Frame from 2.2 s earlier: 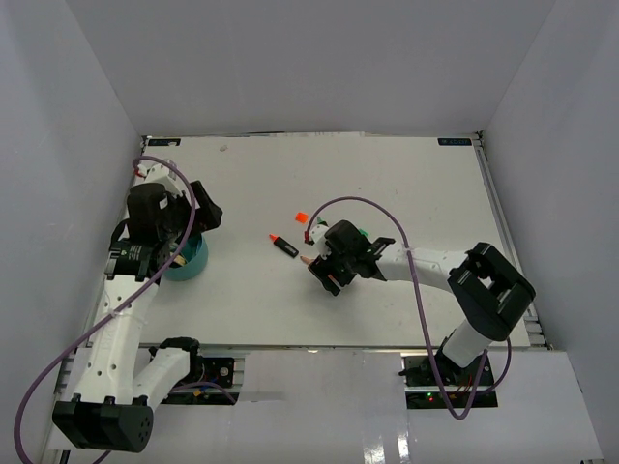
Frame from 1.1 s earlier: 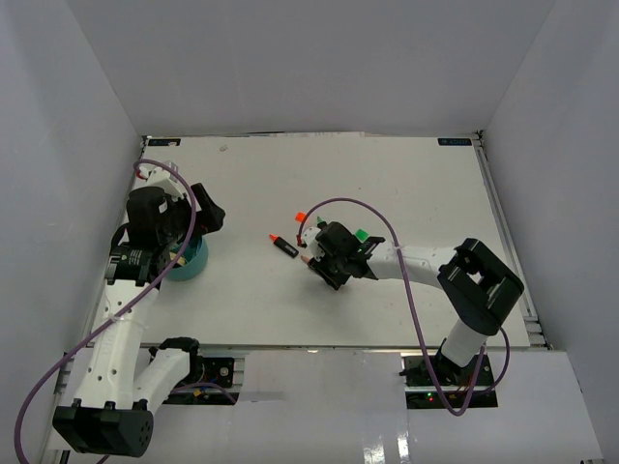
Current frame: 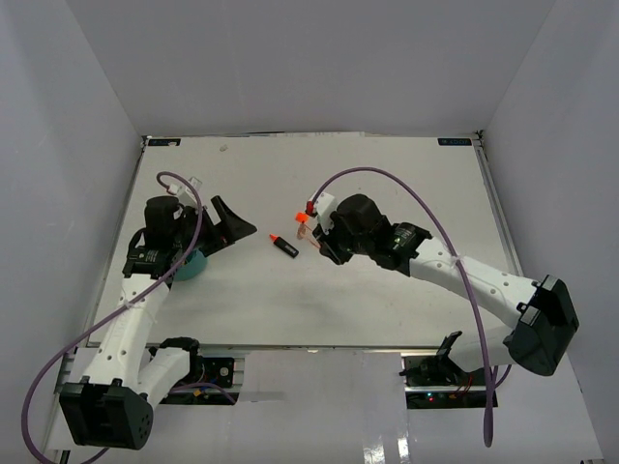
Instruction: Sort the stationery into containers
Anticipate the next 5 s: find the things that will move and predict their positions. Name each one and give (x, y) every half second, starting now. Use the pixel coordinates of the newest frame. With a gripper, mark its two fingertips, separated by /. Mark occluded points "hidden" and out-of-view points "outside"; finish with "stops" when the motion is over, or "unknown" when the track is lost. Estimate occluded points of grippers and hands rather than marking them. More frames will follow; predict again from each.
peach translucent stapler: (310, 239) (298, 223) (285, 206) (282, 205) (279, 205) (278, 206) (280, 207) (287, 214) (292, 218) stops
robot's left gripper: (235, 238)/(255, 228) (259, 242)/(277, 230) (266, 230)/(281, 216) (262, 224)/(276, 207) (259, 220)/(273, 204) (257, 219)/(272, 203) (255, 218)/(271, 202) (251, 214)/(268, 200) (244, 211)/(266, 202) (270, 212)/(283, 206) (277, 213)/(287, 208)
robot's right gripper: (320, 251)/(324, 245) (299, 221)/(303, 215) (294, 222)/(298, 216) (292, 224)/(296, 218) (292, 224)/(295, 219) (292, 226)/(296, 220) (293, 227)/(297, 221) (294, 229)/(298, 223) (302, 232)/(306, 226) stops

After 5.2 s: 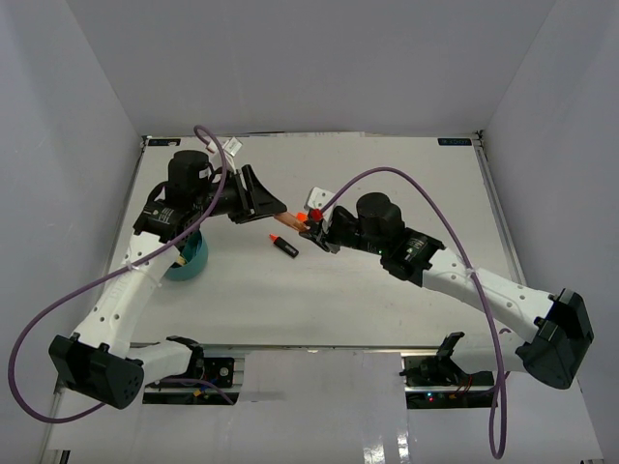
peach translucent stapler: (289, 220) (288, 220) (287, 218) (285, 215) (284, 212) (284, 211) (279, 213) (238, 225) (198, 238) (186, 245) (194, 248)
robot's left gripper: (277, 211)/(286, 207) (280, 210)/(284, 208) (280, 207)/(283, 207) (279, 205)/(282, 205) (281, 205)/(284, 204) (282, 204)/(285, 203) (280, 202)/(284, 201) (257, 198)/(262, 198) (190, 224)/(195, 222) (180, 238)/(185, 236) (177, 239)/(194, 231)
robot's right gripper: (299, 232)/(301, 225) (298, 232)/(301, 226) (297, 230)/(300, 223) (295, 228)/(298, 221) (297, 227)/(299, 220) (296, 226)/(299, 220) (295, 227)/(298, 219) (305, 265)/(316, 231) (320, 285)/(333, 256) stops

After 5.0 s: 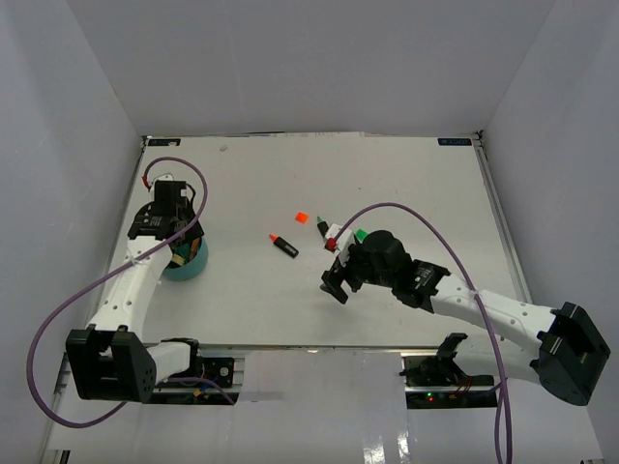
black highlighter with orange tip: (284, 246) (284, 246) (284, 246) (284, 246) (284, 247) (294, 250) (296, 229) stops
robot's left gripper: (177, 239)/(193, 232) (181, 209)/(211, 197) (213, 214)/(239, 208) (223, 219)/(248, 214) (227, 221)/(250, 216) (237, 227)/(257, 220) (277, 229)/(292, 225) (288, 220)/(297, 217) (291, 218)/(298, 215) stops
robot's right gripper: (320, 286)/(334, 260) (318, 270)/(337, 247) (294, 254)/(312, 234) (285, 259)/(297, 244) (289, 255)/(293, 250) (301, 262)/(306, 257) (301, 242)/(306, 237) (301, 244)/(307, 239) (300, 242)/(306, 237) (301, 241)/(306, 236) (299, 254)/(318, 233)

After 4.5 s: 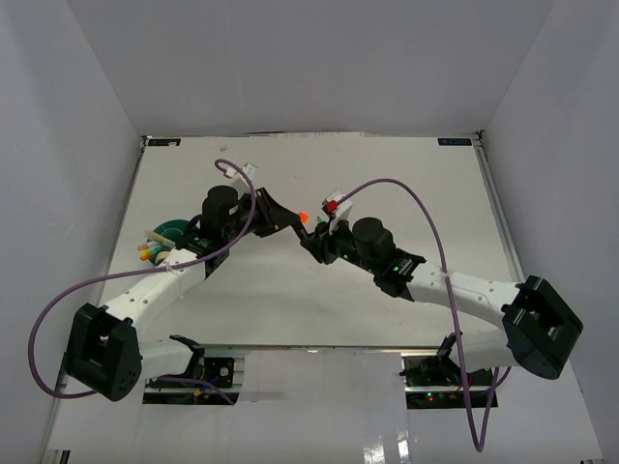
black highlighter with orange tip: (299, 229) (298, 227) (306, 232) (309, 231) (311, 231) (321, 228) (353, 218) (357, 222) (360, 227) stops
robot's left gripper: (295, 217)/(298, 216) (296, 216)/(299, 216) (308, 221)/(310, 224) (311, 220)/(312, 224) (312, 222)/(313, 226) (305, 213)/(315, 233) (278, 209)/(302, 207) (284, 215)/(307, 203) (291, 218)/(309, 207) (291, 221)/(306, 212) (288, 227)/(296, 223)
robot's right gripper: (301, 241)/(306, 236) (301, 254)/(319, 233) (304, 246)/(313, 222) (300, 246)/(303, 232) (300, 245)/(301, 240) (313, 241)/(314, 238) (344, 227)/(347, 225) (349, 235)/(351, 232) (352, 239)/(354, 236) (353, 237)/(356, 235) (356, 236)/(359, 234)

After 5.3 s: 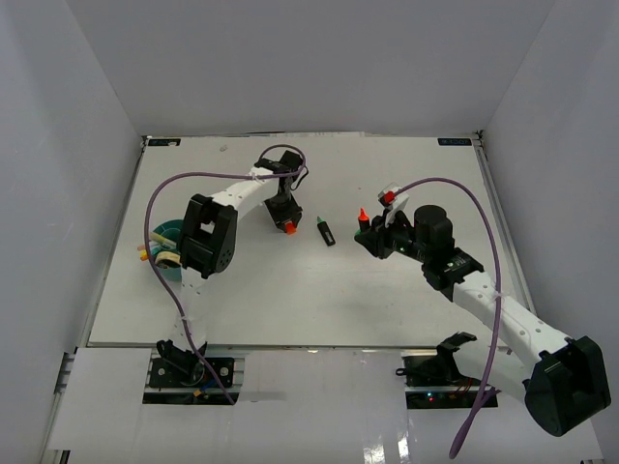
black highlighter with orange tip: (365, 226) (340, 234) (319, 235) (301, 225) (287, 213) stops
orange highlighter cap: (289, 227) (288, 206) hidden hidden hidden hidden (280, 180) stops
robot's left gripper: (286, 231)/(293, 227) (283, 217)/(290, 213) (277, 185)/(285, 183) (272, 176)/(280, 174) (275, 180)/(284, 178) (277, 180)/(285, 179) (276, 181)/(285, 180) (276, 181)/(284, 180) (275, 180)/(283, 179) (278, 179)/(286, 179) (279, 183)/(287, 183)
robot's right gripper: (355, 236)/(358, 234) (339, 243)/(341, 241) (310, 249)/(312, 247) (290, 238)/(293, 236) (276, 217)/(279, 215) stops

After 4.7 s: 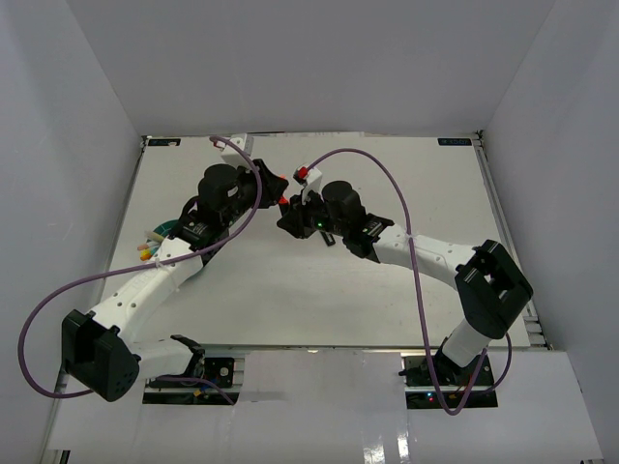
black highlighter with orange tip: (285, 212) (287, 210) (291, 206) (293, 204) (296, 203) (297, 204) (297, 205) (297, 206) (303, 210) (311, 216) (312, 216)
orange highlighter cap: (281, 181) (281, 182) (285, 184) (288, 182) (290, 182) (290, 183) (291, 184) (291, 185) (296, 191) (304, 198) (305, 199)
robot's left gripper: (279, 181)/(287, 181) (279, 183)/(287, 183) (282, 184)/(290, 184) (285, 181)/(293, 182) (290, 182)/(297, 184) (289, 187)/(296, 189) (285, 188)/(293, 190) (277, 193)/(301, 198) (277, 195)/(298, 209) (291, 182)/(301, 203) (303, 184)/(307, 202)
robot's right gripper: (278, 222)/(281, 220) (279, 221)/(281, 219) (280, 217)/(283, 215) (283, 212)/(285, 210) (285, 214)/(287, 212) (284, 219)/(287, 217) (282, 221)/(284, 218) (283, 216)/(285, 213) (299, 216)/(300, 214) (305, 231)/(306, 227) (303, 227)/(303, 223)

